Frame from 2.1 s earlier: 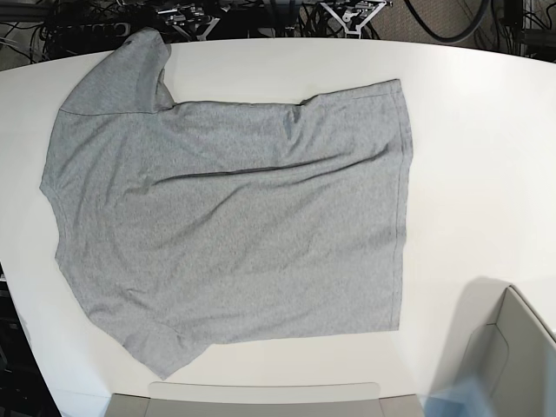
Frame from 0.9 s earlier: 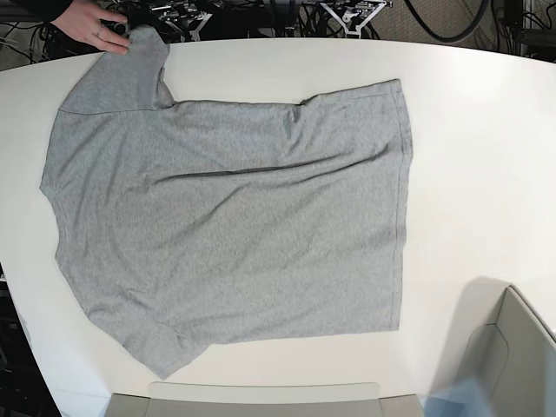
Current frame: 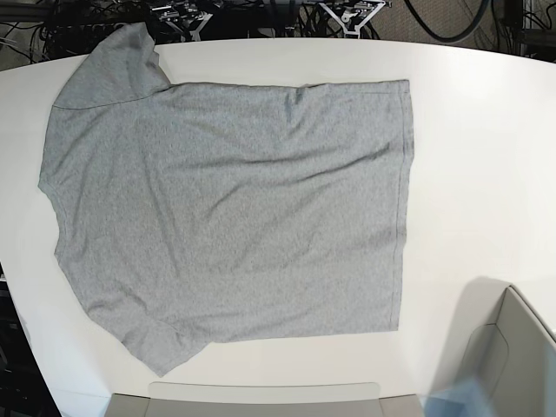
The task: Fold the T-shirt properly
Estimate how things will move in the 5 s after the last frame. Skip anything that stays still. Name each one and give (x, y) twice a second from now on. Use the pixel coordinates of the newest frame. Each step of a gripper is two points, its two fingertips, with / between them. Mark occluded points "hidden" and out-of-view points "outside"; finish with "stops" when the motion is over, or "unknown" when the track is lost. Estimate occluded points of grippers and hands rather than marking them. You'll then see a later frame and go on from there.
robot's left gripper: (334, 6)/(334, 5) (338, 19)/(338, 19) outside outside outside outside outside outside outside outside (388, 5)/(377, 5)
robot's right gripper: (196, 15)/(195, 15) (195, 15)/(195, 15) (169, 1)/(168, 2) outside outside (127, 8)/(119, 9) (77, 45)/(63, 42) (70, 67)/(57, 62) (71, 72)/(58, 66) (88, 83)/(77, 77) (115, 70)/(104, 65)

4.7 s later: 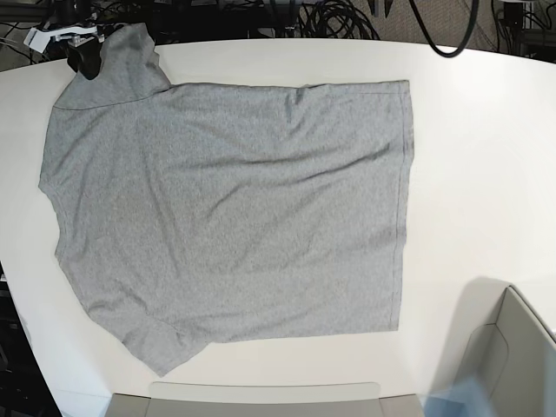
grey T-shirt: (223, 205) (223, 205) (223, 205) (223, 205) (223, 205) (223, 205) (224, 194) (224, 191) (223, 206) (224, 228) (226, 235)
robot's left gripper: (381, 1)/(372, 1) (393, 14)/(378, 13) (418, 65)/(404, 70) (413, 75)/(402, 82) (392, 87)/(381, 94) (384, 82)/(383, 83) (391, 77)/(390, 78) (392, 76)/(391, 77) (396, 115)/(395, 116) (402, 164)/(401, 164) (413, 186)/(412, 187)
robot's right gripper: (92, 74)/(82, 68) (115, 70)/(105, 66) (113, 72)/(103, 68) (109, 74)/(98, 70) (111, 75)/(100, 71) (106, 69)/(105, 69) (79, 74)/(78, 73) (70, 79)/(69, 79) (61, 126)/(60, 126) (72, 181)/(71, 181) (78, 216)/(77, 216)

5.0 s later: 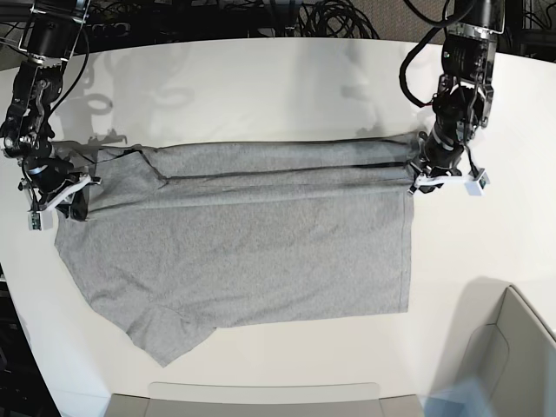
grey T-shirt: (226, 235) (226, 236) (227, 237) (228, 237) (228, 237) (228, 237) (226, 237) (235, 231) (258, 209) (270, 188) (273, 175)
robot's left gripper: (413, 186)/(412, 187) (416, 203)/(415, 204) (420, 202)/(413, 210) (418, 190)/(408, 200) (411, 152)/(399, 161) (399, 145)/(386, 153) (382, 143)/(381, 144) (382, 124)/(381, 125) (421, 95)/(420, 96) (444, 72)/(442, 73) (448, 57)/(447, 58)
robot's right gripper: (78, 216)/(77, 216) (83, 238)/(82, 238) (105, 244)/(93, 244) (73, 242)/(54, 240) (52, 197)/(34, 193) (56, 188)/(39, 185) (49, 174)/(45, 172) (58, 166)/(56, 165) (78, 142)/(76, 142) (78, 115)/(76, 116) (75, 107)/(73, 106)

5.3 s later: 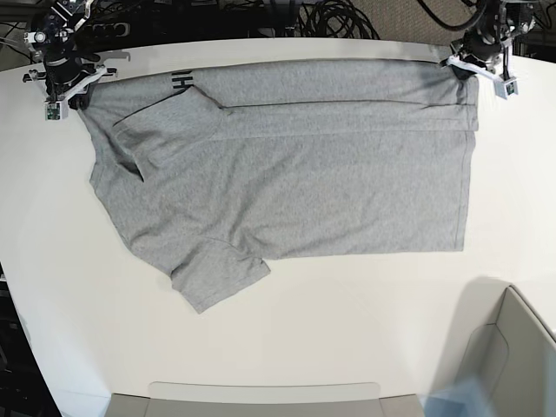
robot's left gripper: (452, 51)/(448, 52) (456, 51)/(442, 54) (462, 103)/(446, 104) (443, 136)/(428, 140) (429, 146)/(415, 150) (432, 159)/(417, 164) stops
robot's right gripper: (79, 102)/(73, 102) (79, 110)/(64, 109) (57, 156)/(41, 153) (101, 264)/(85, 266) (143, 245)/(129, 249) (125, 214)/(111, 218) (140, 283)/(117, 290) (172, 278)/(154, 282) (154, 272)/(136, 273) (173, 271)/(156, 274) (180, 264)/(171, 267)

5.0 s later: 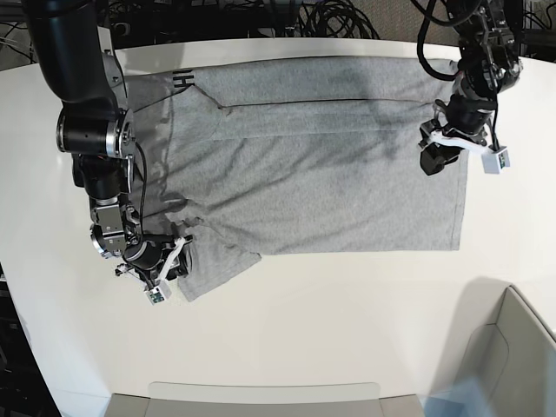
robot's left gripper: (430, 156)/(416, 161) (430, 153)/(416, 158) (430, 155)/(416, 160) (427, 193)/(412, 197) (473, 241)/(451, 244) (457, 229)/(437, 227) (442, 234)/(424, 232) (438, 232)/(436, 232) (454, 216)/(453, 216) (462, 195)/(460, 195) (460, 186)/(459, 185)
robot's right gripper: (180, 264)/(171, 267) (171, 270)/(171, 270) (163, 286)/(163, 287) (158, 276)/(158, 276) (161, 264)/(161, 264) (158, 258)/(158, 258) (159, 258)/(159, 258) (154, 285)/(154, 285) (151, 278)/(150, 278) (149, 261)/(149, 261) (145, 266)/(140, 267)

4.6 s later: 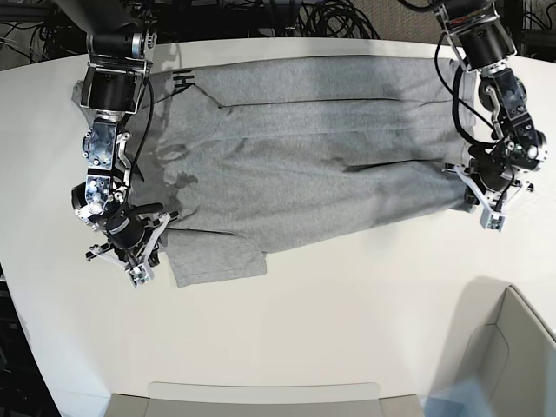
robot's left gripper: (461, 195)/(460, 195) (461, 188)/(459, 187) (456, 187)/(454, 186) (456, 188)/(454, 188) (456, 189)/(455, 189) (456, 189)/(454, 189) (454, 189)/(453, 188) (455, 193)/(453, 193) (462, 192)/(460, 191) (464, 184)/(462, 183) (466, 188)/(464, 187)
robot's right gripper: (149, 262)/(148, 262) (155, 277)/(142, 282) (164, 292)/(146, 295) (165, 270)/(148, 271) (189, 269)/(171, 273) (193, 265)/(193, 265) (187, 283)/(186, 284) (182, 292)/(182, 293) (158, 273)/(157, 274) (134, 274)/(133, 274) (126, 283)/(125, 283)

